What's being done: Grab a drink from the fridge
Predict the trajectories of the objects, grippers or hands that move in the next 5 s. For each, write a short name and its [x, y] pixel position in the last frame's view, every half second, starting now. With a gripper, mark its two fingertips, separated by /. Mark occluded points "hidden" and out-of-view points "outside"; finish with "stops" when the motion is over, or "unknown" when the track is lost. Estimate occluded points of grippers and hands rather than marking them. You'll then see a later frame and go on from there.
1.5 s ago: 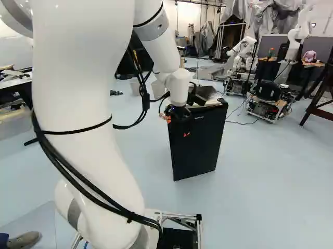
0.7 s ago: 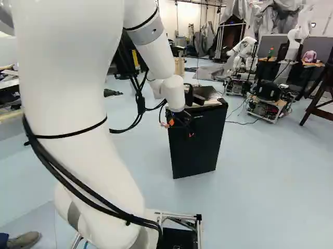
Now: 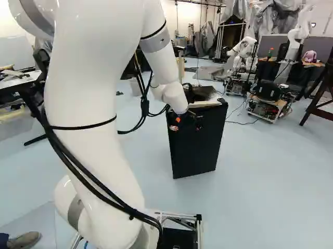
robot gripper: [197, 130]/[201, 128] [196, 128]/[199, 127] [194, 127]/[197, 126] [191, 125]/[195, 123] [189, 122]/[192, 121] [188, 123]/[191, 121] [188, 126]/[191, 124] [186, 120]/[190, 119] [181, 109]/[189, 110] [177, 101]/[189, 103] [177, 98]/[190, 98]

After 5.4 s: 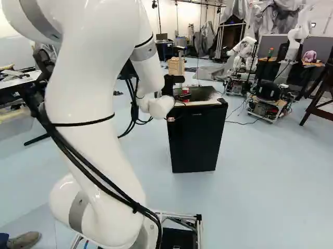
red soda can: [186, 95] [186, 95] [186, 95] [186, 95] [185, 94] [185, 90] [185, 88] [182, 88] [176, 92] [170, 96] [163, 106]
robot gripper: [177, 95]/[190, 95] [179, 95]/[193, 95] [181, 94]/[195, 94] [182, 94]/[193, 94] [182, 93]/[190, 93] [182, 90]/[190, 90] [181, 87]/[190, 87] [178, 87]/[187, 87] [172, 91]/[182, 91] [166, 95]/[176, 95] [158, 104]/[170, 104]

